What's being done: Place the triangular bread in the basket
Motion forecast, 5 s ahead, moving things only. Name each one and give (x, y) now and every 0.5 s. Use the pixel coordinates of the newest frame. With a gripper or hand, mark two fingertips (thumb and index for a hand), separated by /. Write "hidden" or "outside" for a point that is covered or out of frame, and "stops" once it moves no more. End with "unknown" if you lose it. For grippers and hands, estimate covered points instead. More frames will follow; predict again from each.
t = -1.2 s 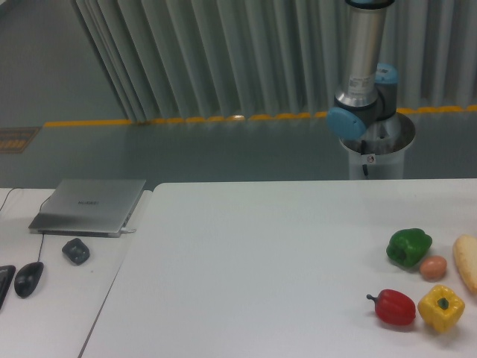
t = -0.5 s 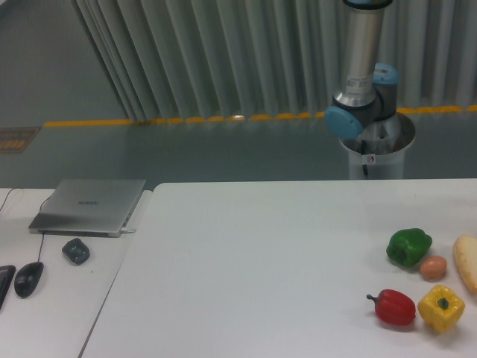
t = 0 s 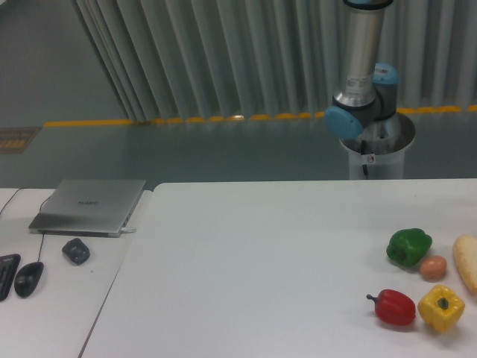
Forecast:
human hand: outside outside outside (8, 277)/(22, 268) (13, 272)/(21, 261) (17, 274)/(27, 262) stops
gripper: outside outside outside outside outside/(463, 234) outside/(467, 240) outside/(470, 249) outside/(470, 256) outside/(469, 258) outside/(468, 258) outside

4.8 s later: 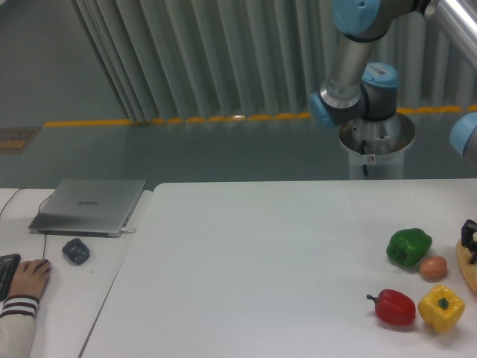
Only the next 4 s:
long pale bread: (471, 266) (473, 263) (472, 242) (475, 223) hidden hidden hidden hidden hidden
human hand: (16, 274)/(25, 262) (16, 274)/(25, 262) (18, 274)/(31, 261) (18, 273)/(34, 258) (18, 273)/(32, 260) stops

